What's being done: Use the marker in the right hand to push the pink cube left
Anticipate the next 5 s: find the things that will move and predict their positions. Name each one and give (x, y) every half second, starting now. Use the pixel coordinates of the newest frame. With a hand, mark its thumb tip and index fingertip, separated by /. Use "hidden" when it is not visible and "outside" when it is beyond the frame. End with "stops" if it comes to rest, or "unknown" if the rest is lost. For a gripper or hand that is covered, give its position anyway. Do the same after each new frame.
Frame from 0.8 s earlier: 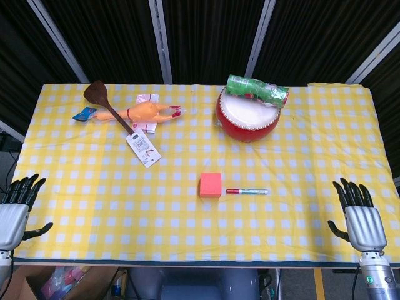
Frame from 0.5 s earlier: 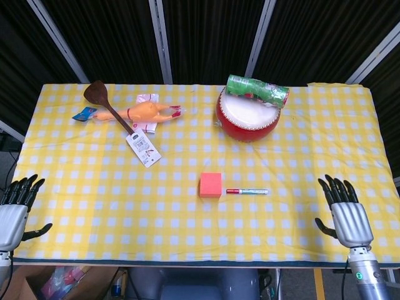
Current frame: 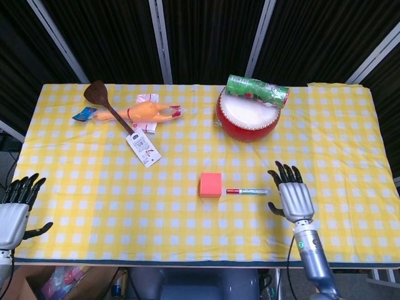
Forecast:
pink cube: (211, 185) (211, 185) (211, 185) (211, 185) (211, 185) (211, 185) (211, 185) (211, 185) (211, 185) (205, 185) (199, 185)
red-capped marker: (248, 191) (248, 191) (248, 191) (248, 191) (248, 191) (246, 191) (253, 185) (263, 184) (250, 187) (237, 189) (233, 188)
right robot hand: (269, 203)/(268, 171) (254, 199)/(253, 178) (255, 197)/(256, 180) (256, 196)/(257, 182) (256, 196)/(258, 184) (256, 195)/(258, 190) (263, 190)/(264, 184) (273, 189)/(275, 183) (260, 191)/(261, 185) (247, 192)/(248, 186) (242, 191)/(243, 186)

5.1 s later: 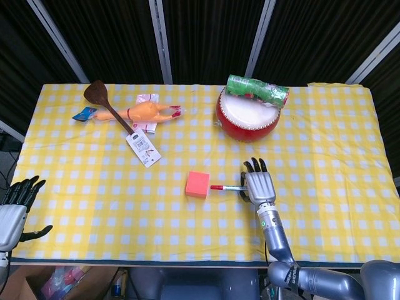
pink cube: (198, 185) (198, 185) (187, 186) (177, 186) (176, 186) (176, 186) (176, 186) (162, 182) (153, 181) (147, 180) (147, 180)
red-capped marker: (232, 188) (235, 187) (218, 189) (209, 190) (215, 193) (214, 197) (206, 196) (193, 191) (182, 190) (172, 193) (187, 187)
left robot hand: (53, 226)/(45, 181) (53, 226)/(46, 181) (51, 226)/(44, 180) (50, 226)/(42, 181) (49, 226)/(41, 181) (49, 227)/(41, 181) (49, 227)/(40, 181) (47, 227)/(37, 181) (44, 228)/(34, 182) (42, 228)/(32, 182) (42, 229)/(31, 183)
right robot hand: (241, 191)/(242, 186) (245, 191)/(246, 185) (229, 192)/(230, 186) (220, 193)/(221, 187) (225, 196)/(226, 190) (224, 201)/(226, 195) (217, 200)/(219, 194) (203, 194)/(205, 189) (193, 194)/(194, 188) (182, 196)/(184, 189) (198, 191)/(199, 186)

